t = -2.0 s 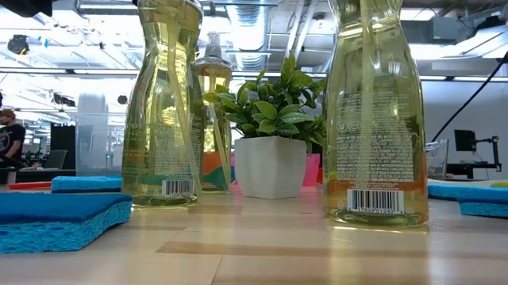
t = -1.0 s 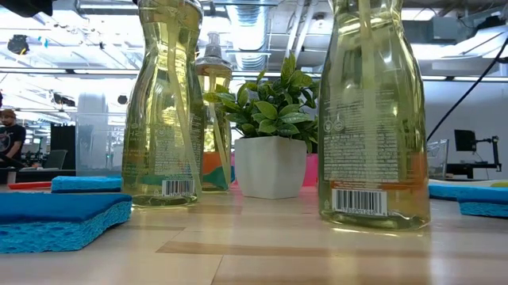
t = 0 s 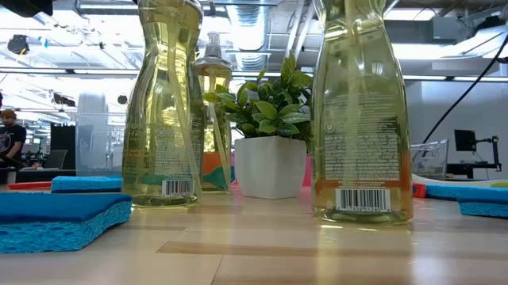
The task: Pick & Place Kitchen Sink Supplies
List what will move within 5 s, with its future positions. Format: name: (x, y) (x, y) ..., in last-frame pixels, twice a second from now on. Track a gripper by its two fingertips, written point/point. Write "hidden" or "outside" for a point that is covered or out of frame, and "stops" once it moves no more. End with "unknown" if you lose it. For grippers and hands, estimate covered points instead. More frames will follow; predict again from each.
yellow dish soap pump bottle: (360, 101) (359, 97) (364, 59) (369, 20) (379, 23) (390, 38) (409, 56) (420, 83) (405, 100) (405, 108) (417, 119)
right gripper: outside outside outside outside outside outside outside (406, 39)/(417, 37) (386, 57)/(397, 54) (384, 66)/(395, 63) (393, 75)/(404, 72)

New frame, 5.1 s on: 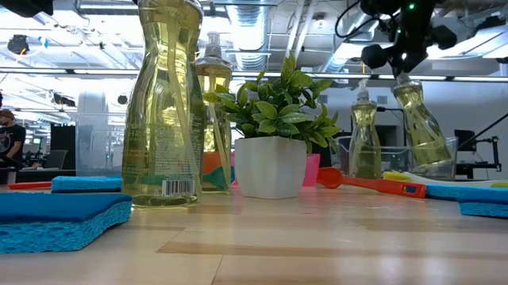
yellow dish soap pump bottle: (420, 121) (422, 123) (404, 115) (395, 125) (398, 130) stops
yellow dish soap pump bottle: (164, 97) (164, 97) (164, 97) (164, 97) (164, 97) (164, 97) (164, 97) (164, 97) (165, 97) (168, 97) (177, 97)
left gripper: outside outside outside outside outside outside outside (140, 26)/(159, 11) (141, 31)/(166, 15) (145, 34)/(173, 16) (154, 35)/(180, 17)
right gripper: (395, 77)/(406, 74) (397, 79)/(409, 75) (387, 70)/(398, 68) (377, 84)/(387, 81) (378, 89)/(388, 86) (377, 91)/(388, 88) (383, 73)/(394, 72) (375, 42)/(383, 43) (368, 10)/(375, 16) (357, 6)/(364, 13) (347, 10)/(355, 17)

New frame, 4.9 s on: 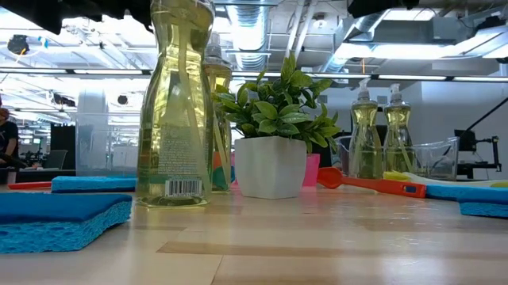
yellow dish soap pump bottle: (177, 97) (177, 97) (179, 97) (182, 97) (184, 97) (173, 73) (170, 48) (183, 30) (197, 11) (201, 4) (200, 5)
left gripper: (153, 33)/(179, 16) (155, 40)/(182, 19) (161, 38)/(185, 19) (169, 30)/(189, 17) (177, 22)/(193, 15) outside outside outside outside outside outside

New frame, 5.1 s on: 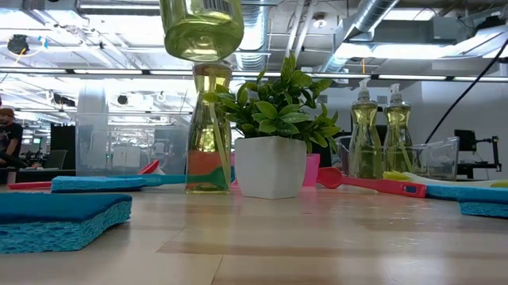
yellow dish soap pump bottle: (200, 5) (187, 6) (193, 9) (185, 9) (185, 10) (182, 11) (182, 12) (181, 16) (182, 18) (192, 14) (246, 2)

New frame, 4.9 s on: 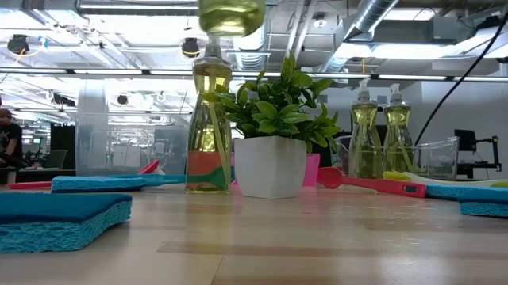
yellow dish soap pump bottle: (230, 2) (309, 2) (349, 25) (383, 50) (387, 75) (388, 90) (387, 94) (387, 95) (388, 95) (388, 108) (384, 126)
right gripper: outside outside outside (364, 32)/(390, 29) (374, 57)/(398, 55) (381, 73)/(404, 73) (382, 78)/(404, 80) (379, 81)/(402, 83) (378, 83)/(400, 86) (376, 94)/(397, 96) (369, 108)/(391, 109)

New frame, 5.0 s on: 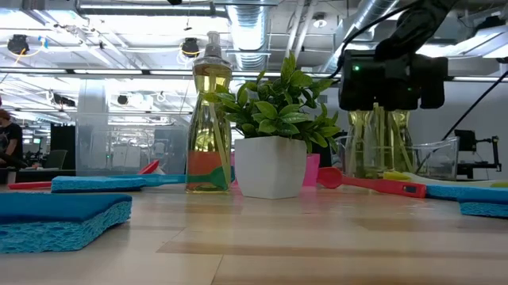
right gripper: (369, 108)/(391, 109) (367, 110)/(390, 110) (367, 113)/(391, 112) (367, 116)/(391, 114) (368, 119)/(392, 116) (369, 122)/(392, 118) (370, 124)/(394, 120) (370, 123)/(394, 118) (368, 119)/(393, 113) (367, 112)/(389, 105) (361, 93)/(377, 88)

